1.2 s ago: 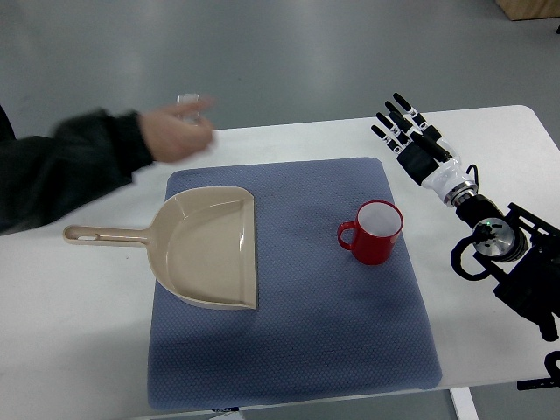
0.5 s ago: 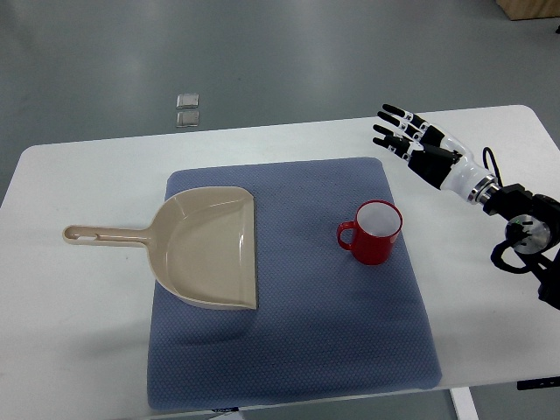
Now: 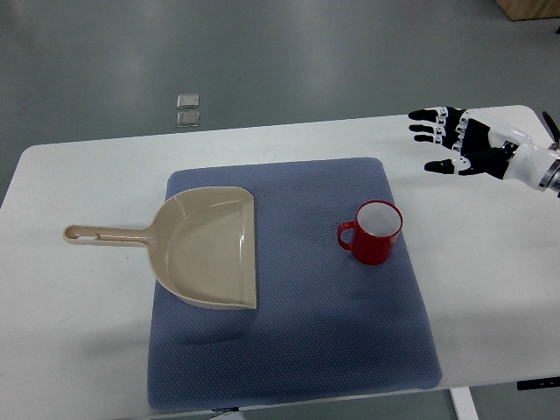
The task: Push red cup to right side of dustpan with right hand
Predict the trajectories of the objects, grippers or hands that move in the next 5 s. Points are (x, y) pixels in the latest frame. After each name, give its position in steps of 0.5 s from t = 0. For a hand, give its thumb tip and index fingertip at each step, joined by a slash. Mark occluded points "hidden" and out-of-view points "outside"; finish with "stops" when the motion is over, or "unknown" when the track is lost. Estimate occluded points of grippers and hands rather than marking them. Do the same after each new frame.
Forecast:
red cup: (374, 232) (374, 232) (374, 232) (373, 232) (365, 237) (360, 238) (366, 236) (367, 237) (350, 241) (322, 246) (292, 255)
right robot hand: (425, 166)/(409, 115) (416, 215)/(395, 161) (402, 242)/(379, 187) (389, 250)/(367, 197) (370, 255)/(350, 203) (362, 253)/(343, 203) (363, 249)/(345, 199) (357, 251)/(341, 200) (337, 257)/(324, 206) (308, 263)/(298, 211) (277, 273)/(267, 219)

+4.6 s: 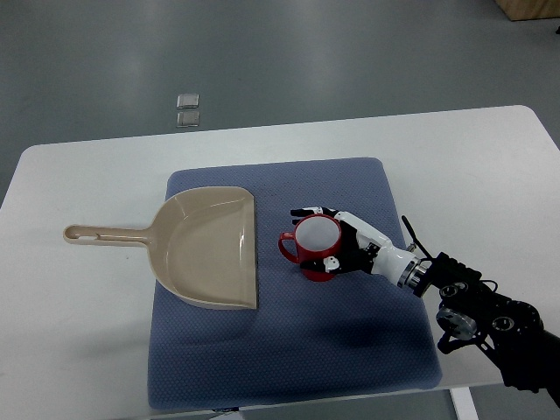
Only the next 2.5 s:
red cup: (314, 248) (287, 257) (285, 256) (283, 256) (283, 260) (283, 262)
right robot hand: (300, 264)/(291, 212) (271, 276)/(262, 221) (273, 268)/(262, 214) (284, 248)/(274, 196) (332, 182)/(332, 142) (361, 144)/(367, 110)

